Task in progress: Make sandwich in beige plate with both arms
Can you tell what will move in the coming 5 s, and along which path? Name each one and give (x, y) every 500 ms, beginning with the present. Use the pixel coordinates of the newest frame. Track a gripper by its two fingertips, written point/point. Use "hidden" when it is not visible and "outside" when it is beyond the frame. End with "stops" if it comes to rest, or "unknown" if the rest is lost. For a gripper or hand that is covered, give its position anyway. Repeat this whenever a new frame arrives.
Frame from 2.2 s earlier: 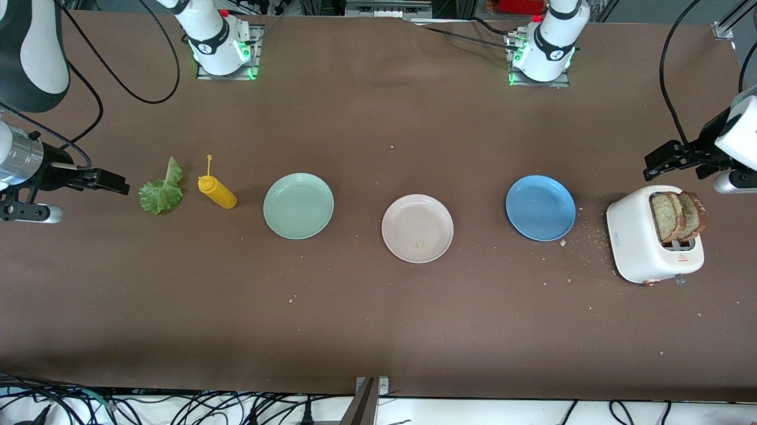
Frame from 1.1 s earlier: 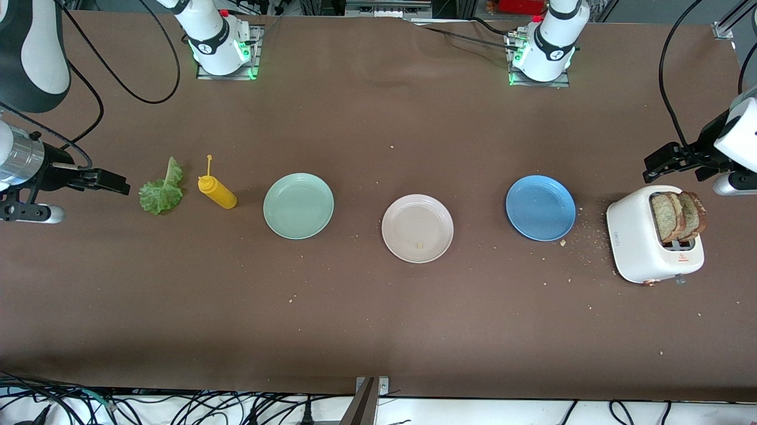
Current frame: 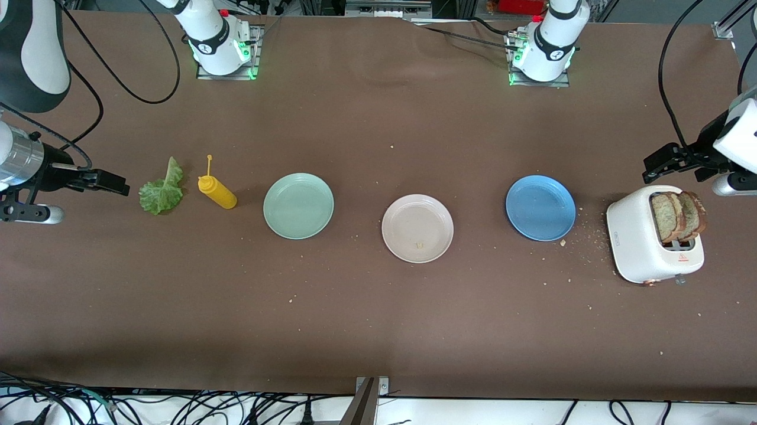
robot's left gripper: (646, 178)/(695, 177) (646, 178)/(694, 177) (646, 178)/(694, 177) (646, 178)/(694, 177) (645, 179)/(694, 177) (645, 179)/(693, 177) (645, 179)/(693, 177) (644, 179)/(693, 178) (643, 180)/(692, 178) (646, 183)/(693, 181) (662, 199)/(706, 197)

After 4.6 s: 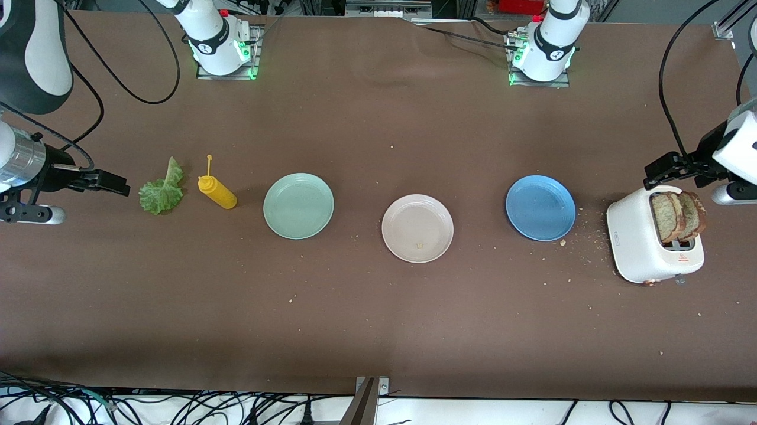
bread slice: (666, 218) (666, 218) (666, 218) (666, 218) (666, 218) (672, 220) (684, 224) (622, 225) (551, 226) (489, 226) (464, 222)
robot's left gripper: (647, 185)/(695, 183) (663, 201)/(707, 199) (655, 212)/(694, 209) (649, 213)/(686, 209) (654, 213)/(676, 210) (675, 211)/(680, 211) (698, 212)/(701, 212) (660, 210)/(662, 210) (549, 220)/(551, 221) (502, 218)/(504, 219) (471, 215)/(472, 216)

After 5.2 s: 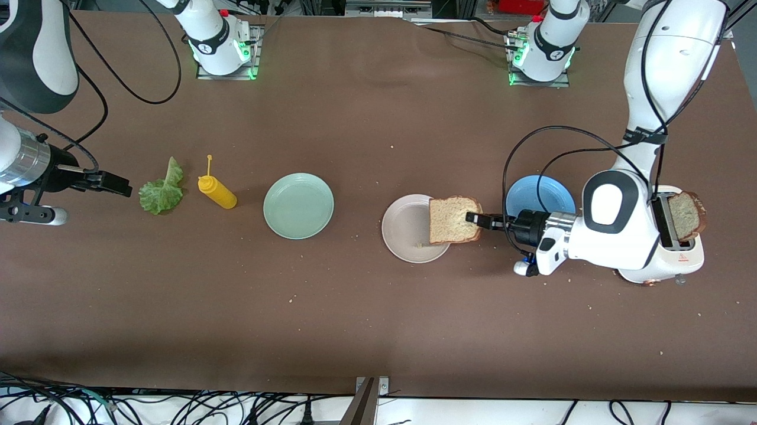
bread slice: (454, 221) (431, 220) (420, 214) (418, 218) (420, 222) stops
robot's left gripper: (466, 216)/(468, 216) (439, 215)/(441, 215) (429, 209)/(431, 210) (424, 214)/(426, 214) (429, 217)/(439, 222) (444, 225)/(462, 233) (479, 242)/(499, 250) (541, 248)/(566, 253) (586, 244)/(621, 245) (620, 236)/(661, 234) (635, 229)/(678, 227)
robot's right gripper: (86, 187)/(127, 192) (86, 187)/(127, 192) (86, 187)/(127, 192) (86, 187)/(127, 192) (86, 187)/(127, 192) (86, 187)/(127, 192) (86, 189)/(128, 190) (96, 192)/(136, 178) (104, 199)/(135, 178) (110, 205)/(134, 180) (114, 211)/(131, 180)

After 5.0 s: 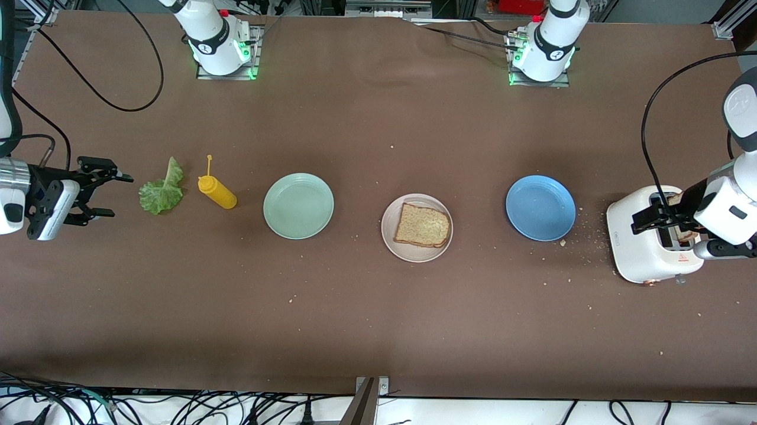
yellow mustard bottle: (216, 191) (216, 191) (216, 191) (216, 191) (216, 191) (216, 191) (216, 191) (218, 192) (222, 195) (225, 199) (216, 209)
robot's right gripper: (114, 212)/(131, 180) (111, 214)/(125, 180) (116, 216)/(127, 181) (126, 217)/(135, 182) (154, 219)/(157, 185) (177, 213)/(178, 181) (193, 208)/(193, 176) (209, 208)/(209, 178) (217, 208)/(218, 183) (227, 200)/(227, 196) (217, 211)/(217, 210)

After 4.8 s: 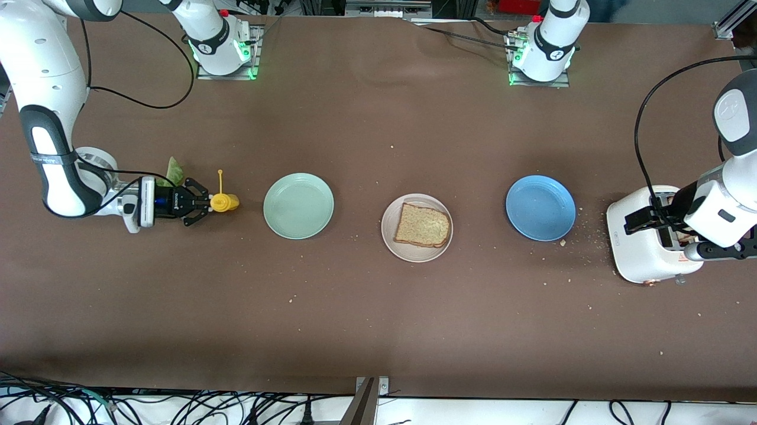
yellow mustard bottle: (224, 202) (205, 220) (213, 222) (222, 224) (267, 222) (313, 220) (350, 212) (359, 210) (365, 210) (361, 215) (351, 220)
robot's right gripper: (225, 204)/(225, 200) (201, 220)/(201, 219) (190, 225)/(191, 224) (218, 222)/(220, 222) (270, 213)/(272, 213) (304, 209)/(305, 208) (345, 210)/(346, 209) (355, 213)/(355, 212) (364, 211)/(364, 210) (365, 212)/(365, 211) (348, 222)/(348, 221)

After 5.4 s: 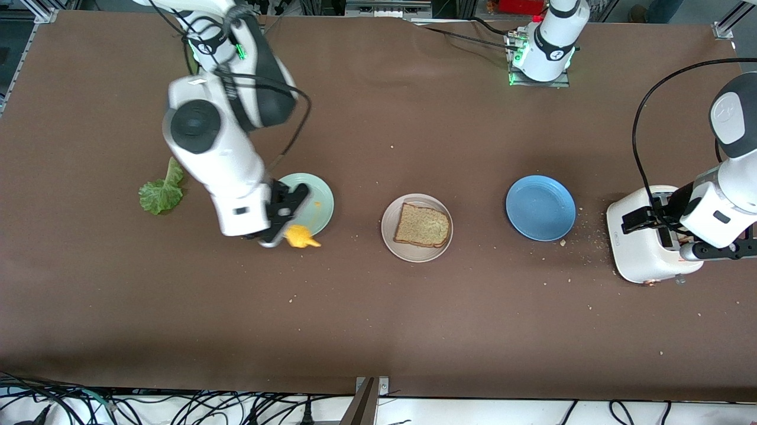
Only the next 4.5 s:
yellow mustard bottle: (293, 231) (200, 222) (157, 210) (163, 198) (180, 191) (192, 190) (203, 189) (209, 191) stops
robot's right gripper: (275, 226)/(276, 224) (168, 211)/(169, 210) (148, 209)/(149, 208) (157, 199)/(157, 198) (177, 188)/(177, 186) (195, 190)/(195, 189) (206, 192)/(206, 191) (210, 192)/(210, 191) (210, 194)/(210, 193) (210, 201)/(210, 189)

